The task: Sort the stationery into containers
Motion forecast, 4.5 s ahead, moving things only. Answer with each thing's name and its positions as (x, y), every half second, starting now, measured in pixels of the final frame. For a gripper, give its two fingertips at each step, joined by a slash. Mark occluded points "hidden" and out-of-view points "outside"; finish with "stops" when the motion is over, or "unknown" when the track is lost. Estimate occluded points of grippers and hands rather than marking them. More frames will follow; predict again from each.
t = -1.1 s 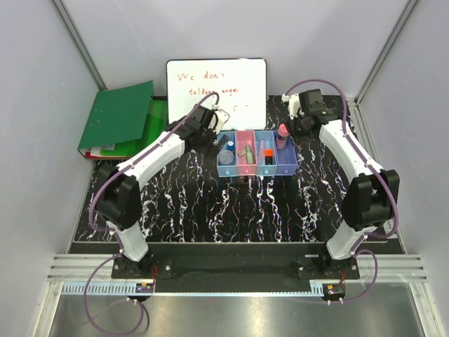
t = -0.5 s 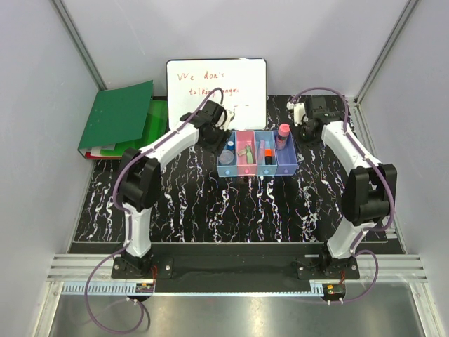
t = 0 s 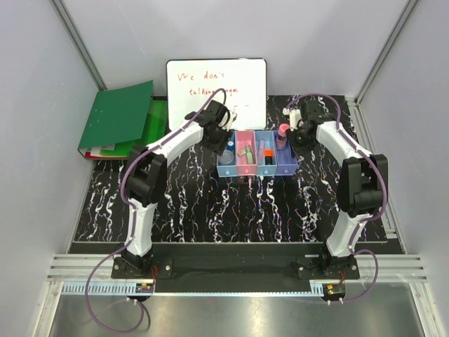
four-compartment stationery organizer: (257, 153) (257, 153) (256, 153) (256, 153) (254, 155) (247, 162) (245, 165) stops
robot's left gripper: (212, 149)/(221, 154) (215, 150)/(220, 152) (218, 151)/(219, 152) (219, 151)/(219, 151) (217, 153)/(218, 154) (209, 160)/(210, 161) (204, 163)/(212, 168) (201, 161)/(220, 174) (190, 137)/(211, 151) (146, 146)/(173, 159)
robot's right gripper: (292, 157)/(297, 155) (294, 157)/(297, 156) (293, 158)/(295, 158) (294, 158)/(295, 158) (292, 160)/(293, 159) (285, 167)/(286, 167) (279, 172)/(285, 169) (269, 174)/(287, 164) (279, 154)/(300, 143) (299, 145)/(326, 133)

